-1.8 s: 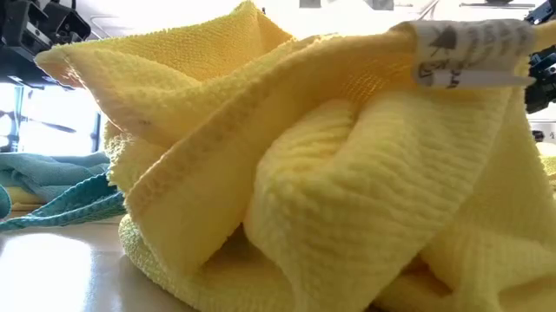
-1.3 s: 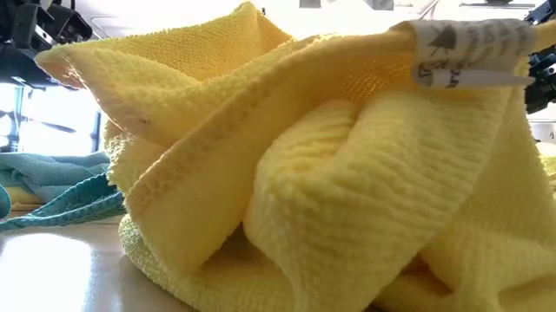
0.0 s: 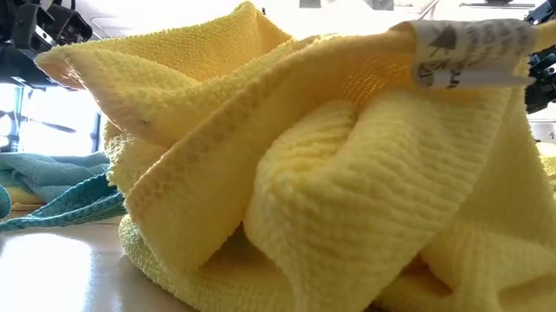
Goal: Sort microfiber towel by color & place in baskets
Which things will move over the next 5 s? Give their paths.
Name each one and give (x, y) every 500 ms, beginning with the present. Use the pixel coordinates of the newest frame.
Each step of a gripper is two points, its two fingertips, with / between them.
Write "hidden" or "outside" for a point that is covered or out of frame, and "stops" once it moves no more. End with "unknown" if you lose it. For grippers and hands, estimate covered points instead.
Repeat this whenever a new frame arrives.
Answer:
robot's right gripper: (457, 125)/(457, 125) (457, 125)/(457, 125) (444, 129)/(444, 129) (440, 114)/(440, 114) (434, 56)/(434, 56) (420, 57)/(420, 57) (434, 76)/(434, 76) (482, 99)/(482, 99) (526, 112)/(526, 112) outside outside

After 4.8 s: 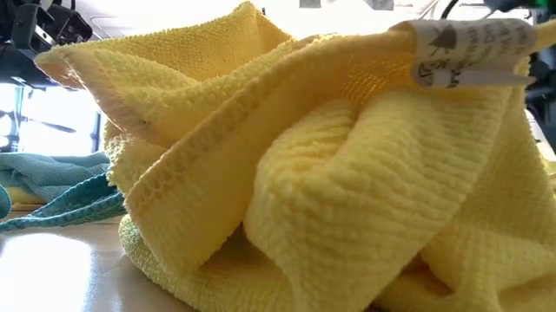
yellow microfiber towel: (543, 168) (540, 159) (453, 69) hidden hidden hidden hidden hidden hidden hidden hidden
robot's right gripper: outside (548, 162)/(552, 163) (431, 20)/(431, 20) (428, 35)/(428, 35) (425, 120)/(425, 120) (424, 177)/(424, 177) (419, 190)/(419, 190) (437, 181)/(437, 181) (411, 185)/(411, 185) (422, 211)/(422, 211) (421, 178)/(420, 178)

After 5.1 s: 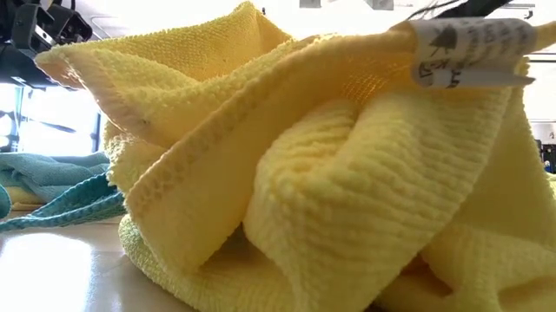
teal microfiber towel: (61, 175) (61, 175) (61, 175) (61, 175) (61, 175) (61, 175) (61, 175) (63, 171) (74, 152) (85, 132) (117, 107)
robot's left gripper: (142, 72)/(141, 71) (142, 72)/(141, 71) (142, 72)/(141, 71) (142, 71)/(141, 69) (144, 63)/(143, 61) (163, 51)/(163, 51) (157, 101)/(158, 101) (109, 141)/(123, 138) (104, 164)/(117, 165) (96, 151)/(96, 151) (137, 13)/(137, 13)
robot's right gripper: (422, 168)/(421, 168) (418, 121)/(418, 121) (405, 88)/(405, 88) (409, 82)/(409, 82) (428, 100)/(428, 100) (438, 145)/(438, 145) (478, 143)/(478, 143) (492, 136)/(492, 136) (480, 127)/(480, 127) (471, 126)/(471, 126) (495, 146)/(495, 146)

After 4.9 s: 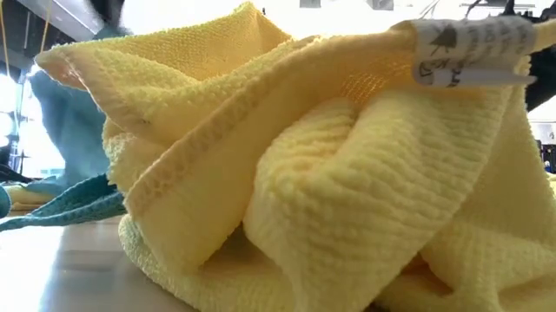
teal microfiber towel: (94, 117) (210, 66) (300, 54) hidden hidden hidden hidden hidden hidden hidden hidden
robot's left gripper: (117, 32)/(117, 32) outside (257, 5)/(257, 5) (265, 84)/(265, 84) (298, 154)/(298, 154) (296, 171)/(306, 171) (285, 158)/(300, 158) (285, 100)/(298, 98) (293, 63)/(306, 58) (303, 51)/(316, 43) (317, 32)/(328, 25)
robot's right gripper: (494, 145)/(494, 145) (496, 146)/(496, 146) (503, 147)/(503, 147) (503, 146)/(503, 146) (500, 144)/(500, 144) (500, 144)/(500, 144) (506, 146)/(506, 146) (504, 145)/(504, 145) (502, 144)/(502, 144) (499, 141)/(499, 141) (493, 131)/(493, 131)

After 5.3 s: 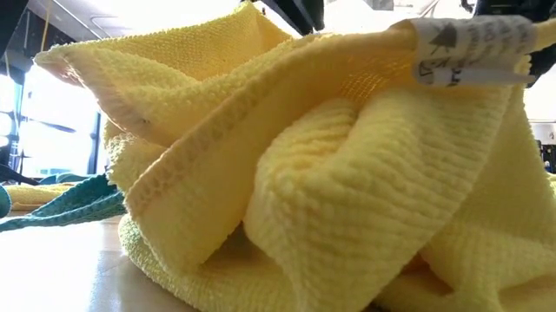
yellow microfiber towel: (549, 187) (549, 187) (549, 187) (549, 187) (549, 187) (542, 167) (534, 147) (530, 134) hidden hidden hidden
robot's left gripper: (309, 37)/(317, 31) (294, 63)/(296, 60) (239, 47)/(239, 41) (212, 39)/(211, 31) (212, 39)/(211, 32) (212, 39)/(211, 32) (211, 38)/(209, 31) (210, 44)/(207, 38) (217, 56)/(216, 51) (221, 69)/(222, 65) (221, 72)/(223, 68)
robot's right gripper: (492, 111)/(492, 111) (519, 110)/(519, 110) (546, 128)/(546, 128) outside outside outside outside (465, 61)/(465, 61) (435, 60)/(435, 60) (420, 124)/(420, 124) (428, 176)/(428, 176)

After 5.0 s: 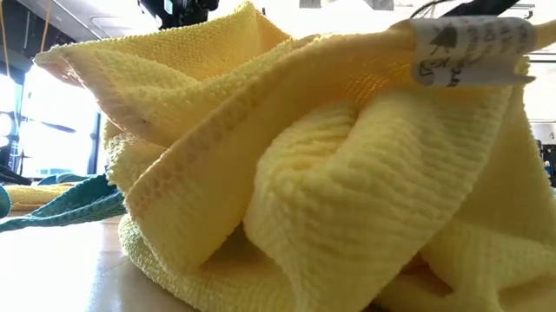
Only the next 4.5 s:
robot's left gripper: (221, 72)/(223, 68) (221, 72)/(223, 68) (221, 72)/(223, 68) (221, 72)/(223, 68) (221, 72)/(224, 67) (221, 72)/(223, 67) (215, 63)/(216, 59) (193, 46)/(193, 41) (189, 49)/(190, 44) (183, 56)/(184, 51)
robot's right gripper: (428, 176)/(428, 176) (432, 189)/(432, 189) (427, 155)/(427, 155) (401, 164)/(401, 164) (410, 195)/(410, 195) (417, 163)/(417, 163) (422, 128)/(422, 128) (410, 110)/(410, 110) (410, 110)/(410, 110) (422, 124)/(422, 124)

